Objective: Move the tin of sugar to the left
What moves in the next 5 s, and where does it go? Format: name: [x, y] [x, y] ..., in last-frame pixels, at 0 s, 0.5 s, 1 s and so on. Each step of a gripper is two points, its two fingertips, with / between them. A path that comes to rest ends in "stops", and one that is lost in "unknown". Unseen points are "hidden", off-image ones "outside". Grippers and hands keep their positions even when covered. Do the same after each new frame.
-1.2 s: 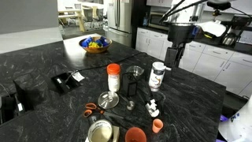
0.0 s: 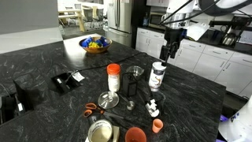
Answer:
white sugar tin: [157, 77] [157, 77] [157, 77] [157, 77] [157, 77] [157, 77] [157, 75] [156, 71] [156, 68] [158, 77] [161, 89]
black robot gripper: [163, 65]/[172, 59] [163, 67]/[172, 60] [160, 68]/[170, 63] [157, 70]/[167, 65] [156, 71]/[166, 66] [154, 73]/[164, 67] [154, 71]/[164, 65] [154, 67]/[164, 61] [154, 63]/[165, 56] [159, 75]/[166, 64] [164, 88]/[167, 74]

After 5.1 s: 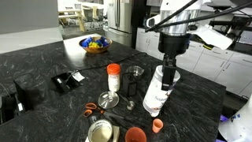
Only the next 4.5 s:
white sugar tin: [161, 90] [162, 91] [164, 105] [165, 118] [167, 132] [168, 136] [168, 140] stops
black robot gripper: [165, 90]/[167, 75] [167, 91]/[168, 76] [173, 108]/[171, 88] [177, 124]/[172, 103] [180, 140]/[173, 118] [180, 140]/[174, 122] [179, 140]/[173, 126] [184, 140]/[171, 122] [186, 140]/[171, 121] [181, 137]/[167, 112]

